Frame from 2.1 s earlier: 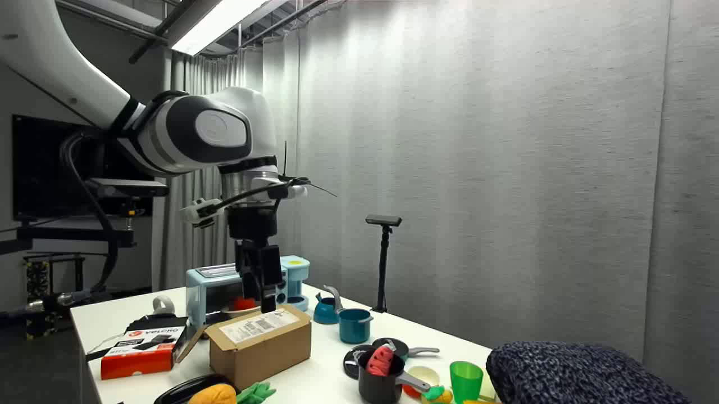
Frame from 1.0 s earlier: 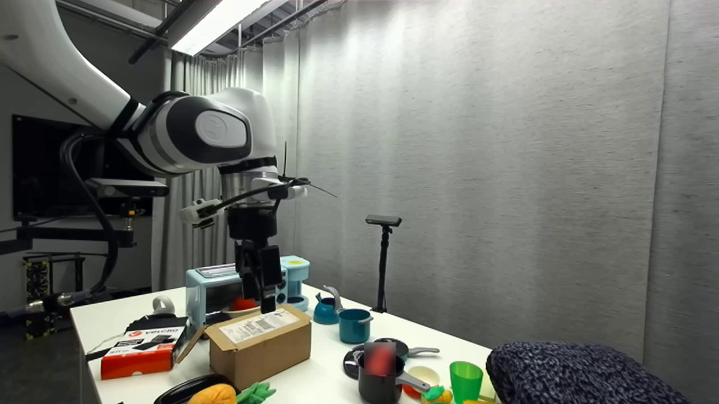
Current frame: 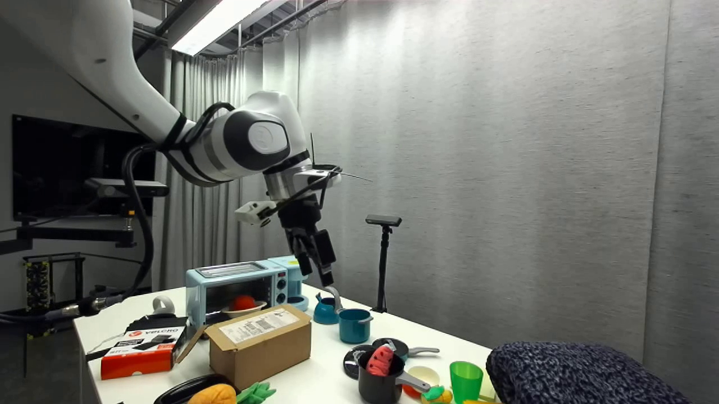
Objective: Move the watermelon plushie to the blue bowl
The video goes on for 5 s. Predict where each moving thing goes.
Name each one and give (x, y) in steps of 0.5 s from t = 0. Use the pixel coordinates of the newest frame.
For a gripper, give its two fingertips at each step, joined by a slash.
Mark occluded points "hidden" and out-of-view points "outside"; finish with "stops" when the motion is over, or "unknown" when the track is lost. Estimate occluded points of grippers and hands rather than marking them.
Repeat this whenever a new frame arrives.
gripper: (328, 284)/(308, 274) (360, 284)/(340, 274) (363, 287)/(343, 277) (372, 298)/(351, 287) (377, 332)/(356, 318) (388, 345)/(367, 333) (382, 347)/(361, 335) (384, 349)/(365, 336) (394, 355)/(375, 339) (395, 372)/(379, 352) (390, 363)/(374, 342)

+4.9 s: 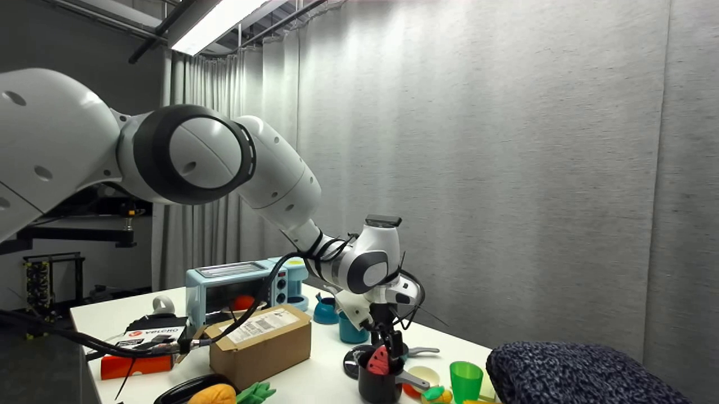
watermelon slice plushie: (380, 365) (380, 366) (380, 366) (380, 366) (381, 366) (381, 365) (383, 363) (392, 352) (401, 341) (415, 331) (434, 323)
gripper: (392, 365)/(376, 344) (388, 367)/(373, 347) (384, 360)/(377, 351) (380, 354)/(377, 351) (389, 363)/(376, 350) (400, 359)/(381, 342) (399, 362)/(383, 348) (393, 360)/(388, 355) (400, 345)/(398, 344) (432, 303)/(431, 303) (462, 296)/(461, 295)

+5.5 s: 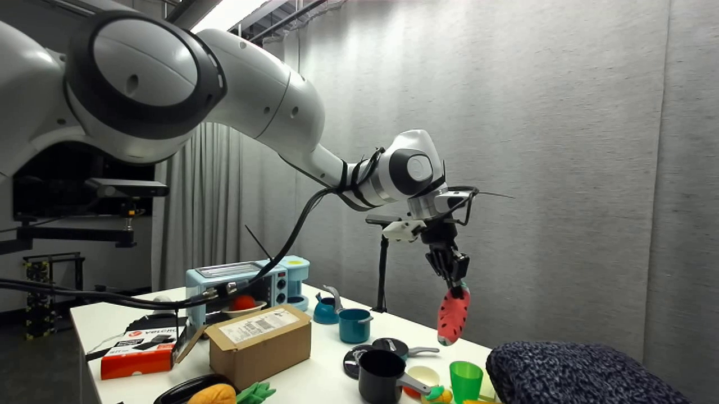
watermelon slice plushie: (453, 314) (509, 341) (565, 367) (618, 392) hidden hidden hidden hidden hidden hidden hidden
gripper: (459, 296)/(457, 296) (500, 311)/(498, 310) (586, 345)/(584, 344) (624, 380)/(623, 378) (622, 392)/(622, 390) (622, 393)/(623, 377) (577, 325)/(569, 304) (521, 277)/(503, 266) (491, 266)/(464, 259) (478, 247)/(452, 239) (467, 253)/(437, 248)

